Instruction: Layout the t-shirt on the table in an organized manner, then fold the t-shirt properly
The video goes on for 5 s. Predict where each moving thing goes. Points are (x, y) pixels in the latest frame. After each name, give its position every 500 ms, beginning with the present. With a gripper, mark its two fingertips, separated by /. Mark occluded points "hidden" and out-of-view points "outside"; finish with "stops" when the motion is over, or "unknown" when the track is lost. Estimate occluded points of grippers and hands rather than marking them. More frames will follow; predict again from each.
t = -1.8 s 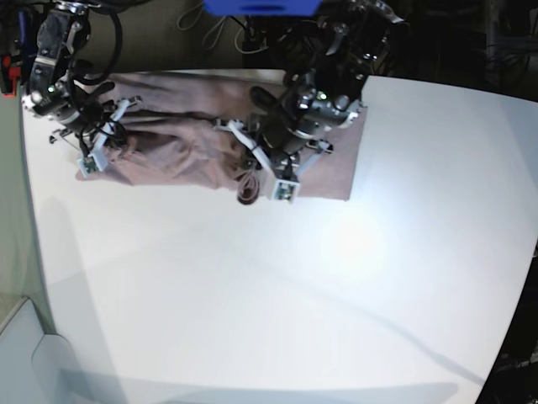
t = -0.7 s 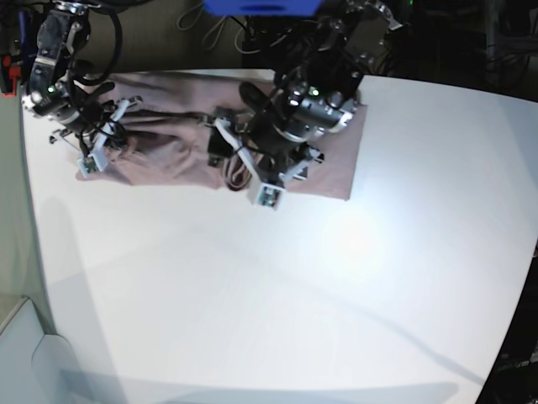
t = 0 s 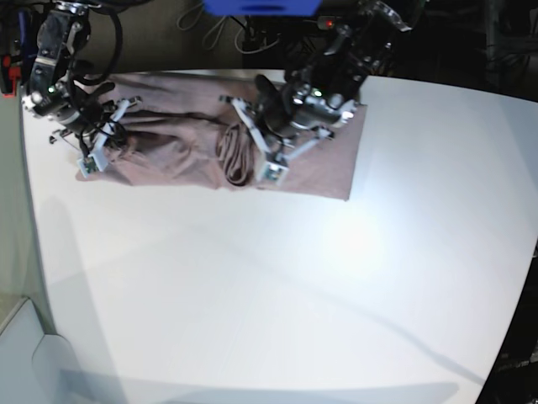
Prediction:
mauve t-shirt: (224, 136) (224, 136) (224, 136) (224, 136) (224, 136) (218, 138) (221, 140) (230, 141) (253, 142) (272, 148) (285, 150)
robot's left gripper: (258, 139)/(257, 139) (275, 171)/(275, 171) (362, 165)/(362, 165) (365, 169)/(365, 169) (365, 169)/(364, 169) (363, 168)/(363, 168) (370, 192)/(370, 192) (418, 171)/(418, 171) (422, 159)/(422, 159) (413, 156)/(413, 156) (402, 163)/(402, 163)
robot's right gripper: (122, 141)/(122, 142) (119, 144)/(119, 144) (118, 156)/(96, 165) (102, 149)/(81, 154) (101, 139)/(73, 141) (96, 146)/(84, 147) (94, 152)/(91, 153) (108, 165)/(105, 166) (166, 164)/(163, 166) (241, 178)/(238, 180) (269, 187)/(266, 190)

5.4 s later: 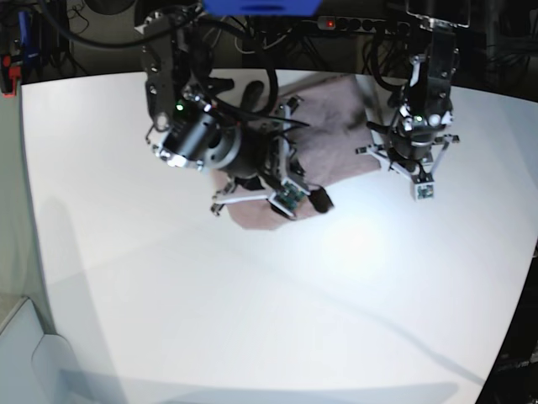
mauve t-shirt: (294, 151) (303, 148) (306, 146) (305, 146) (306, 147) (307, 150) (311, 150) (317, 149) (314, 150) (306, 152) (302, 155)
robot's left gripper: (393, 166)/(393, 166) (387, 169)/(387, 169) (386, 171)/(386, 171) (405, 177)/(405, 177) (376, 126)/(376, 126) (366, 138)/(366, 138) (365, 138)/(365, 138) (366, 138)/(366, 138) (364, 141)/(364, 141) (355, 144)/(355, 144) (377, 133)/(377, 133)
robot's right gripper: (299, 175)/(297, 178) (318, 158)/(315, 161) (343, 152)/(341, 155) (345, 151)/(343, 153) (345, 152)/(343, 155) (348, 170)/(346, 172) (359, 163)/(358, 165) (376, 152)/(374, 155) (372, 152)/(370, 154) (365, 154)/(350, 180) (304, 176)/(283, 199)

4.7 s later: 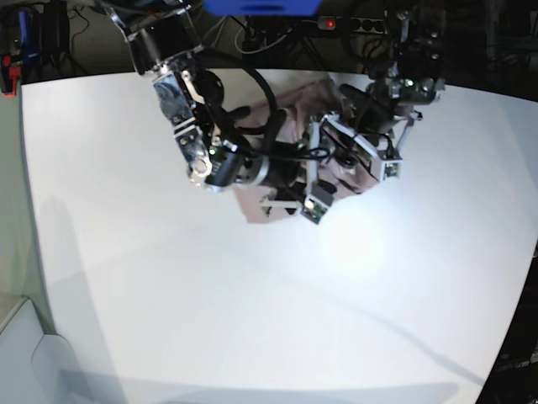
mauve t-shirt: (303, 153) (301, 157) (301, 157) (300, 156) (299, 155) (299, 155) (298, 156) (294, 156) stops
robot's left gripper: (352, 144)/(351, 144) (364, 122)/(364, 122) (360, 119)/(360, 119) (324, 131)/(324, 131) (309, 139)/(309, 139) (346, 111)/(346, 111) (353, 119)/(353, 119) (354, 126)/(354, 126) (353, 140)/(353, 140) (379, 148)/(364, 151) (384, 154)/(359, 166)
robot's right gripper: (355, 159)/(338, 185) (278, 178)/(255, 200) (266, 163)/(243, 183) (242, 151)/(240, 152) (242, 149)/(240, 150) (241, 150)/(239, 151) (237, 155)/(235, 157) (235, 139)/(216, 156) (206, 154)/(184, 171) (191, 160)/(168, 175) (192, 159)/(169, 174)

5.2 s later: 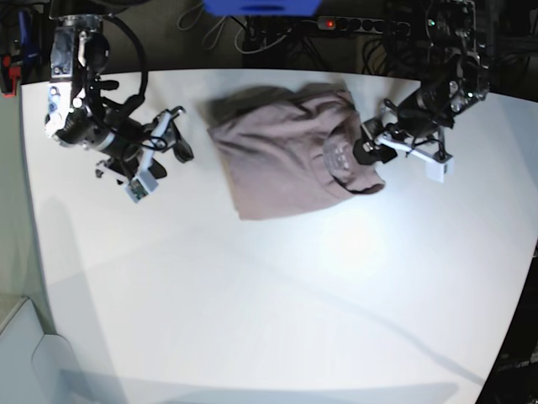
mauve t-shirt: (292, 156) (292, 156) (284, 156) (270, 156) (256, 159) (237, 162) (206, 143) (209, 151) (212, 159) (216, 169) (219, 176)
robot's left gripper: (385, 149)/(360, 161) (368, 147)/(344, 156) (354, 151)/(330, 160) (330, 154)/(323, 157) (308, 161)/(304, 161) (282, 203)/(278, 198) (225, 191)/(225, 185) (225, 205)/(227, 199) (215, 210)/(217, 205) (210, 217)/(214, 211) (208, 238)/(218, 215)
robot's right gripper: (191, 159)/(169, 174) (190, 158)/(168, 174) (190, 160)/(167, 175) (190, 161)/(167, 177) (120, 180)/(96, 188) (68, 158)/(44, 160) (57, 135)/(34, 136) (62, 131)/(38, 132) stops

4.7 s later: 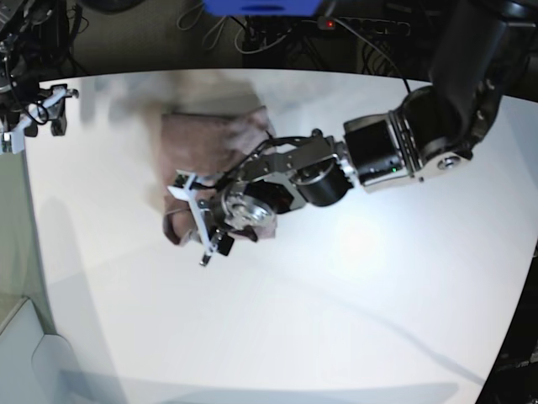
robot's left gripper: (208, 231)/(220, 209) (202, 267)/(209, 242) (244, 299)/(244, 273) (407, 266)/(393, 244) (456, 198)/(438, 180) (456, 175)/(438, 156) (429, 138)/(427, 136) (393, 73)/(393, 73) outside outside (396, 8)/(396, 8)
robot's right gripper: (64, 133)/(40, 134) (65, 133)/(41, 134) (88, 138)/(62, 141) (208, 148)/(207, 149) (260, 128)/(260, 129) (279, 121)/(278, 121) (249, 88)/(248, 89) (206, 36)/(205, 36) outside outside outside

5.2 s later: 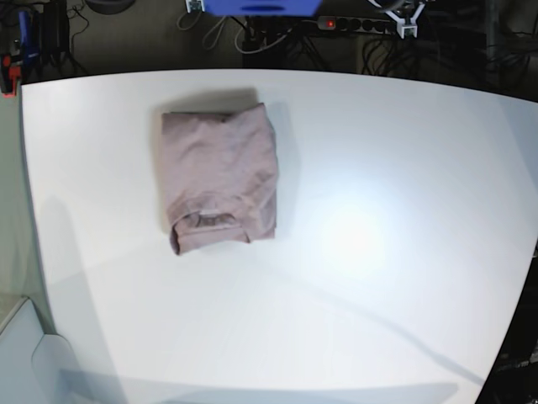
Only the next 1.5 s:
robot's left gripper: (385, 6)/(384, 6) (368, 17)/(368, 17) (357, 12)/(357, 12) (355, 7)/(355, 7)

